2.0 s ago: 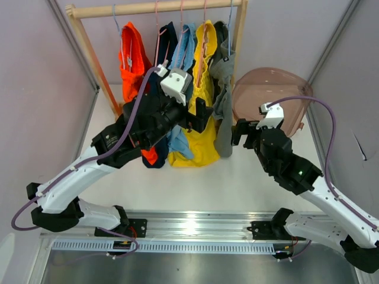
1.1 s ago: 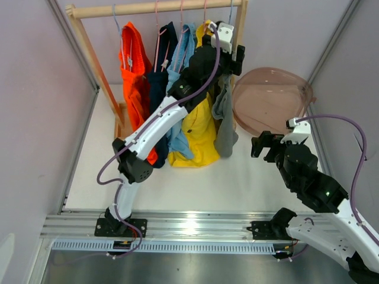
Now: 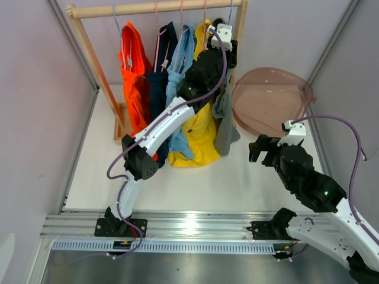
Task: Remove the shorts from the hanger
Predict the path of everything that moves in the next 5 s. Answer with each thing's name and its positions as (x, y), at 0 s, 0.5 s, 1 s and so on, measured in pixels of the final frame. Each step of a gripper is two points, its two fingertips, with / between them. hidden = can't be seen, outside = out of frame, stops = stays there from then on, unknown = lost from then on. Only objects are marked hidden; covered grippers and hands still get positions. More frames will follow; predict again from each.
grey shorts: (224, 93) (222, 92) (206, 86) (187, 104) (168, 139) (172, 153) (180, 143) (194, 148) (224, 141) (306, 52) (278, 88)
yellow shorts: (198, 109) (198, 109) (197, 118) (196, 126) stops
blue wire hanger: (229, 40) (228, 38) (211, 34) (183, 48) (171, 90) (165, 108) (153, 98) (125, 77) (151, 70) (172, 103) (185, 111)
robot's left gripper: (225, 43)/(235, 45) (225, 44)/(225, 44) (205, 28)/(205, 28) (173, 50)/(173, 50) (158, 108)/(158, 108) (148, 124)/(148, 124) (136, 116)/(136, 116) (120, 114)/(120, 114) (162, 92)/(162, 92) (158, 128)/(158, 128) (170, 133)/(170, 133)
robot's right gripper: (250, 144)/(274, 144) (248, 144)/(272, 145) (241, 144)/(264, 144) (237, 128)/(262, 126) (225, 115)/(250, 107) (228, 111)/(229, 111) (254, 100)/(254, 100) (235, 120)/(235, 120) (243, 88)/(243, 88) outside (270, 64)/(270, 64)

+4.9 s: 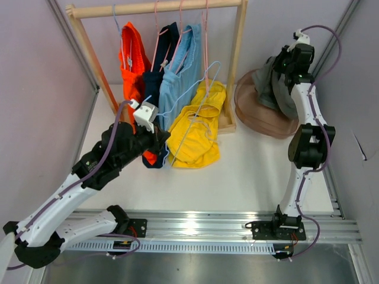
grey shorts: (277, 88) (281, 90) (284, 95) stops
blue wire hanger: (185, 111) (187, 108) (184, 73) (185, 62) (193, 51) (192, 41) (196, 41) (199, 41) (199, 43) stops
pink wire hanger: (206, 47) (207, 47) (209, 47) (204, 46) (206, 45) (208, 47) (212, 46) (215, 46) (213, 46) (206, 44) (211, 46)
robot's left gripper: (169, 133)/(169, 133) (173, 128)/(173, 128) (173, 99)/(173, 99) (174, 94)/(174, 94) (188, 67)/(188, 67) (194, 48)/(194, 48) (192, 41)/(192, 41) (202, 45)/(202, 45) (180, 67)/(196, 71) (179, 126)/(191, 131) (178, 124)/(191, 128)
robot's right gripper: (274, 60)/(274, 60) (252, 80)/(270, 84) (253, 108)/(275, 112) (250, 115)/(272, 119) (249, 119)/(271, 122) (250, 121)/(272, 124) (249, 125)/(271, 128) (249, 123)/(271, 126) (247, 123)/(268, 126) (233, 125)/(255, 126) (207, 121)/(227, 120)

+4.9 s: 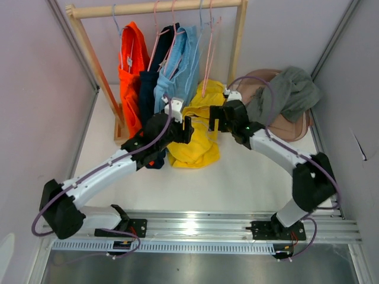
grey shorts: (284, 96) (284, 96) (284, 96) (284, 96) (280, 102) (277, 106) stops
yellow shorts: (196, 126) (196, 127) (204, 125) (234, 116) (267, 89) (288, 76) (284, 89) stops
light blue shorts: (176, 84) (176, 84) (177, 87) (178, 99) (184, 101) (188, 102) (188, 102) (189, 102) (190, 102) (188, 101) (183, 99)
blue wire hanger: (199, 44) (202, 45) (202, 46) (202, 43) (202, 45) (202, 46) (206, 46) (208, 46) (207, 46) (205, 46) (201, 45)
robot's left gripper: (180, 125)/(193, 129) (163, 123)/(178, 127) (162, 127)/(177, 132) (161, 129)/(176, 134) (161, 131)/(175, 135) (161, 131)/(175, 135) (151, 84)/(172, 88) (174, 55)/(194, 58) (176, 43)/(192, 44) (171, 57)/(186, 58) (171, 55)/(180, 56)
robot's right gripper: (210, 122)/(230, 122) (205, 109)/(222, 109) (212, 107)/(214, 107) (267, 56)/(270, 57) outside (294, 33)/(315, 41) (253, 98)/(272, 106) (233, 133)/(254, 136) (245, 136)/(268, 140) (247, 139)/(270, 143) (247, 140)/(270, 145)

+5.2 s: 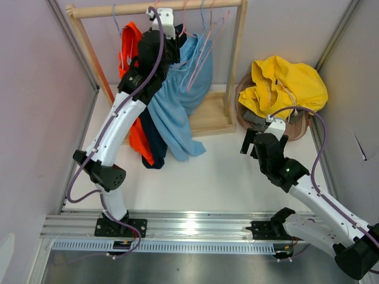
light blue shorts: (179, 98) (160, 101) (143, 139) (145, 149) (148, 158) (168, 143) (195, 142) (235, 148) (237, 154) stops
blue wire hanger: (199, 44) (205, 46) stops
pink wire hanger: (181, 47) (158, 50) (143, 95) (158, 112) (161, 119) (166, 115) (189, 120) (233, 135) (233, 146) stops
pink wire hanger: (208, 44) (220, 46) (215, 45) stops
robot's left gripper: (167, 44)/(176, 44) (142, 41)/(153, 42) (132, 98)/(141, 100) (147, 111)/(154, 116) (139, 110)/(146, 116) (142, 116)/(149, 121) (139, 116)/(146, 121) (111, 112)/(111, 112) (176, 122)/(187, 129) (210, 141)/(219, 146) (223, 140)/(231, 145)
robot's right gripper: (246, 141)/(269, 145) (243, 140)/(265, 144) (225, 132)/(246, 129) (204, 133)/(222, 123) (210, 134)/(210, 134) (257, 96)/(257, 96) (259, 104)/(259, 104) (281, 117)/(281, 117) (269, 116)/(269, 116) (270, 119)/(270, 119) (269, 119)/(269, 119)

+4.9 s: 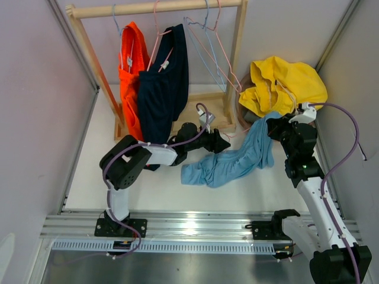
light blue shorts: (236, 155) (236, 156) (231, 156) (226, 149) (224, 145) (215, 155) (240, 137) (276, 108) (282, 116) (284, 120) (284, 118)
pink wire hanger: (233, 146) (233, 146) (232, 143) (213, 133) (193, 129) (178, 106) (184, 97) (182, 90) (182, 77) (183, 66) (184, 52)
robot's left gripper: (222, 140)/(230, 145) (226, 142)/(233, 146) (233, 144)/(233, 144) (209, 136)/(209, 136) (184, 130)/(184, 130) (165, 118)/(165, 118) (175, 92)/(175, 92) (165, 108)/(165, 108) (172, 94)/(172, 94) (180, 63)/(180, 63) (177, 46)/(177, 46)
robot's right gripper: (269, 119)/(270, 119) (267, 121)/(267, 121) (266, 121)/(266, 122) (269, 120)/(269, 121) (284, 122)/(284, 122) (274, 132)/(275, 132) (263, 104)/(263, 104) (329, 20)/(329, 20) (266, 95)/(281, 103) (255, 106)/(274, 112) (248, 117)/(267, 121)

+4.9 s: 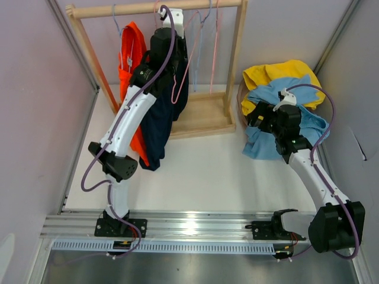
blue wire hanger: (200, 43) (208, 44) (208, 44) (201, 45) (190, 46) (197, 45) (189, 44) (187, 50) (188, 47) (192, 47) (189, 47)
pink wire hanger: (182, 52) (191, 51) (189, 68) (180, 73) (171, 63) (180, 57) (173, 77) (145, 89) (122, 92) (89, 92) (94, 65)
pink wire hanger: (216, 46) (218, 46) (217, 46) (219, 44) (222, 40) (231, 42) (216, 44) (224, 46) (230, 46) stops
robot's left gripper: (177, 46)/(177, 46) (188, 45)/(188, 45) (188, 69)/(188, 69) (167, 70)/(167, 70) (160, 57)/(160, 57) (175, 53)/(175, 53) (162, 75)/(162, 75) (133, 87)/(133, 87) (110, 94)/(110, 94) (81, 98)/(81, 98) (91, 67)/(91, 67)
robot's right gripper: (249, 115)/(268, 120) (248, 120)/(267, 124) (246, 121)/(265, 125) (241, 124)/(260, 127) (236, 124)/(256, 125) (238, 123)/(258, 125) (237, 123)/(257, 125) (232, 126)/(251, 127) (227, 130)/(247, 130) stops

